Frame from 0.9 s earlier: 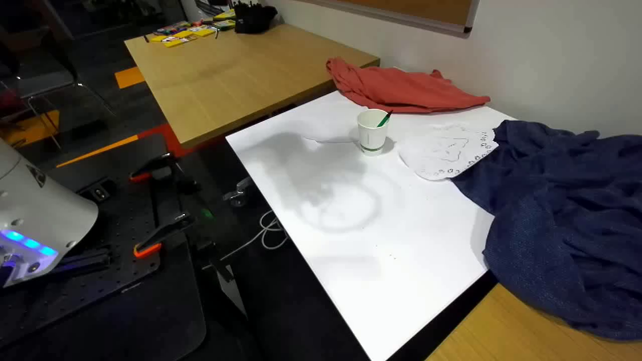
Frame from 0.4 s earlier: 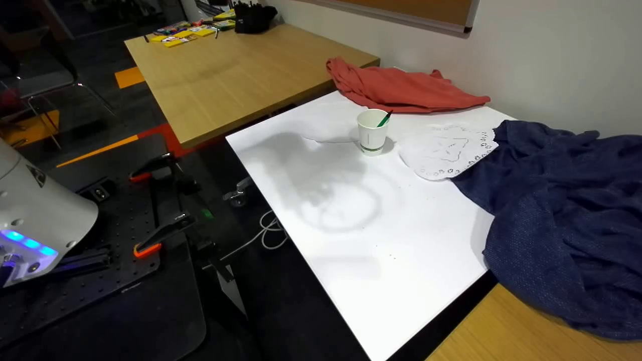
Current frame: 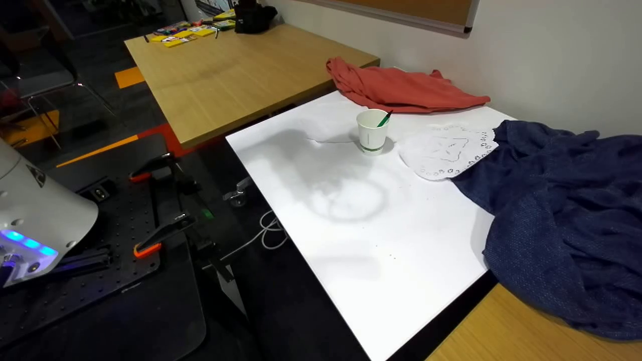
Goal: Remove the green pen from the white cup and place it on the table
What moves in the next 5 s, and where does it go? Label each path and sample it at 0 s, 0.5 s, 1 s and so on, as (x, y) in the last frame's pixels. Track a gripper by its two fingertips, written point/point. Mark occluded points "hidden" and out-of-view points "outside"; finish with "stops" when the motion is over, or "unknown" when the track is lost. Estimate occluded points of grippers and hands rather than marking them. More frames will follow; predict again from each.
gripper: (254, 10)/outside (305, 28)/(293, 14) (338, 61)/(331, 45) (345, 85)/(341, 69) (357, 98)/(352, 80) (369, 110)/(363, 92) (373, 112)/(369, 101) (375, 115)/(375, 113) (380, 124)/(377, 116) (382, 127)/(380, 120) (383, 127)/(382, 124)

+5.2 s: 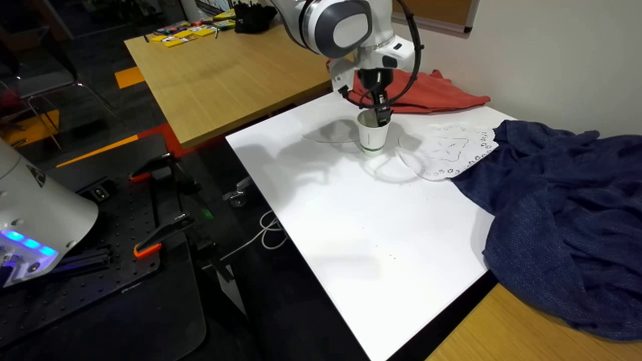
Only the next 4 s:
green pen: (378, 128) (384, 111) (364, 87) (342, 64) (316, 88) (303, 118) (306, 136) (308, 154) (310, 166)
gripper: (383, 126)/(382, 124) (390, 108)/(389, 106) (385, 72)/(384, 70) (347, 60)/(346, 58) (321, 81)/(320, 79) (310, 115)/(309, 112) (308, 133)/(307, 130) (319, 132)/(312, 120) (330, 119)/(320, 103)

